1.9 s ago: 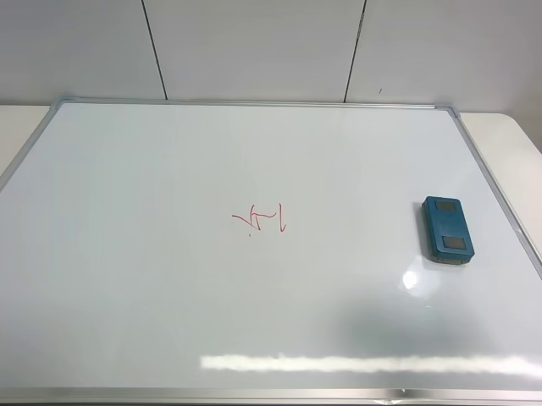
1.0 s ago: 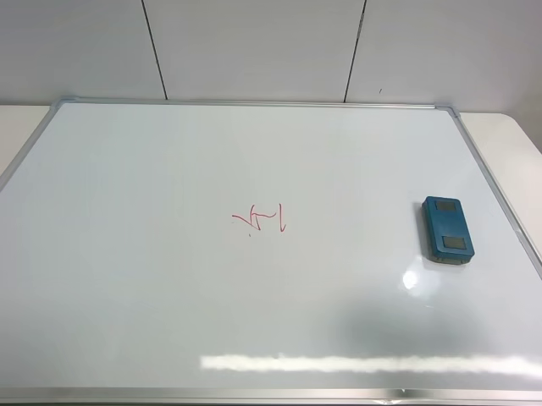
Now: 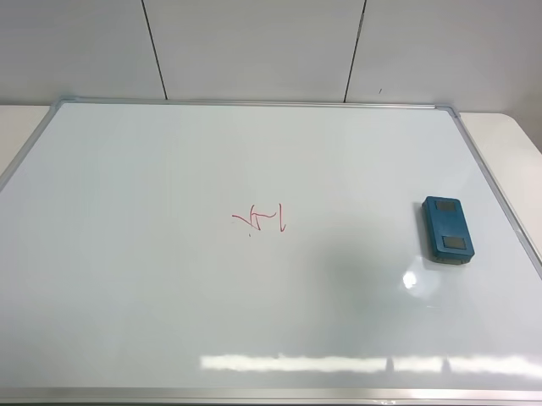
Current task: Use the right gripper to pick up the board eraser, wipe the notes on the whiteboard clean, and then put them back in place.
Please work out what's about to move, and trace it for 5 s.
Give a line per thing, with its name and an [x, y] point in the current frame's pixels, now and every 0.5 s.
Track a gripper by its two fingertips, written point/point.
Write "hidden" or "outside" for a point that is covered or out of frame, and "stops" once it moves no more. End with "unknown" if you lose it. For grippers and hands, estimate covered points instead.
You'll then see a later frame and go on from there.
blue board eraser: [447, 230] [447, 230] [447, 230] [447, 230] [447, 230] [447, 230] [447, 230] [449, 231] [440, 219] [394, 192] [326, 178]
black robot gripper: outside [511, 174]/[540, 195] [479, 190]/[526, 210] [439, 211]/[506, 229] [421, 223]/[491, 235] [419, 224]/[489, 232] [420, 227]/[479, 234] [425, 230]/[472, 234] [419, 220]/[460, 220] [374, 196]/[413, 189] [310, 185]/[344, 171]

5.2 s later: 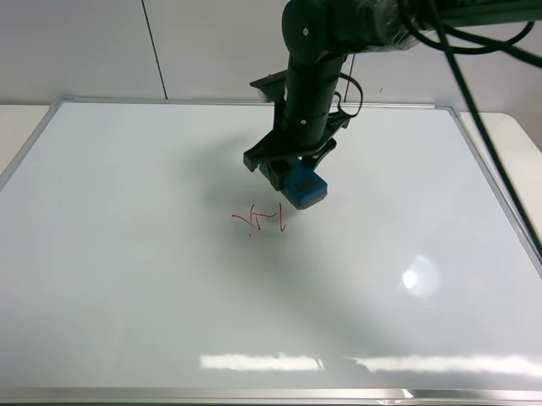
blue board eraser: [293, 180] [277, 193] [261, 206] [245, 219] [241, 240] [273, 247] [351, 227] [388, 213] [418, 223] [437, 233] [437, 236]
black robot gripper: [278, 188]/[311, 172] [263, 202]/[293, 185] [248, 216]/[276, 198] [233, 230]/[258, 211] [226, 252]/[254, 230] [257, 257]/[288, 237] [333, 232]/[369, 221] [366, 216]/[408, 212] [395, 222]/[439, 224] [414, 230]/[459, 237] [414, 233]/[459, 239]

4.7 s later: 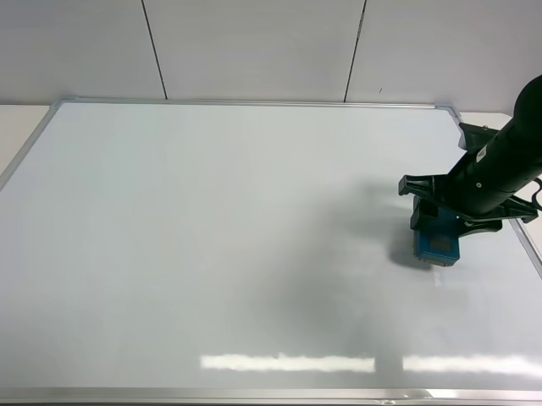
blue board eraser: [435, 231] [439, 239] [442, 248] stops
black robot gripper: [412, 228]/[457, 235] [415, 238]/[461, 242] [418, 248]/[464, 250] [412, 247]/[469, 248] [405, 244]/[474, 244] outside outside outside outside outside outside

